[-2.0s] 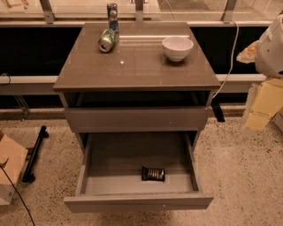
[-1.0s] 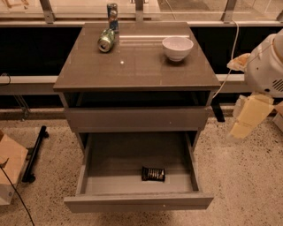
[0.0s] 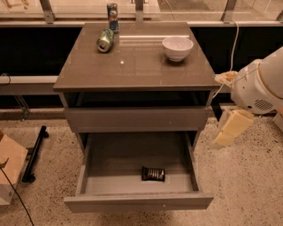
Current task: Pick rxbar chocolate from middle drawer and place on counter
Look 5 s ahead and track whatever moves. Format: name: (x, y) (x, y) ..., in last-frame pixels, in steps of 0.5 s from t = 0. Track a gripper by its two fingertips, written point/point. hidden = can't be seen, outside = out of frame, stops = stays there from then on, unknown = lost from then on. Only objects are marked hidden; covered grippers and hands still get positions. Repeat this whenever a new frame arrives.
robot gripper: (216, 146)/(215, 78) (205, 152)/(210, 88) (190, 160)/(203, 105) (181, 165)/(199, 118) (175, 168)/(195, 128) (173, 168)/(194, 131) (166, 167)/(189, 136) (160, 165)/(185, 141) (156, 162)/(184, 147) (154, 163)/(184, 149) (149, 163)/(182, 153)

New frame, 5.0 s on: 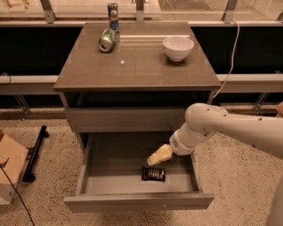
black rxbar chocolate bar: (153, 174) (153, 174) (153, 174) (153, 174) (153, 174) (153, 174) (153, 174) (153, 174) (153, 174) (151, 173) (142, 172)
robot gripper: (149, 163)/(182, 153) (141, 163)/(178, 158) (136, 162)/(175, 162) (136, 161)/(175, 167) (136, 161)/(174, 169) (136, 161)/(173, 171) (135, 161)/(171, 173) (134, 162)/(170, 174) (133, 163)/(169, 176) (134, 166)/(166, 177) (140, 171)/(157, 177)

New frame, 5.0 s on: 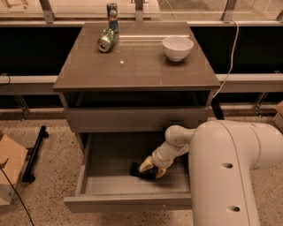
black rxbar chocolate bar: (142, 172) (134, 169) (131, 168) (131, 168) (131, 168) (128, 166) stops
robot gripper: (140, 171)/(157, 177) (142, 174)/(148, 177) (143, 176)/(145, 177) (143, 176)/(145, 178) (142, 176)/(147, 178) (134, 168)/(155, 179) (132, 165)/(163, 180) (132, 165)/(163, 180) (132, 165)/(163, 180) (134, 167)/(161, 180) (140, 173)/(155, 180)

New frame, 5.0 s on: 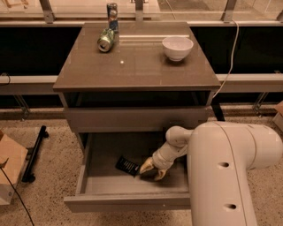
robot gripper: (140, 173)/(155, 180) (146, 172)/(149, 174) (143, 168)/(145, 168) (135, 166)/(138, 165) (124, 167)/(129, 165) (109, 167)/(134, 158) (103, 168)/(134, 156) (102, 168)/(133, 156) (103, 168)/(133, 158) stops

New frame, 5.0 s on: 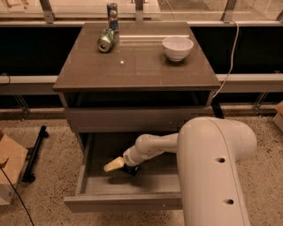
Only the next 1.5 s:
black rxbar chocolate bar: (128, 166) (126, 169) (122, 178) (122, 178)
robot gripper: (105, 169)/(134, 159) (113, 168)/(128, 162) (120, 166)/(122, 165) (119, 168)/(121, 166)

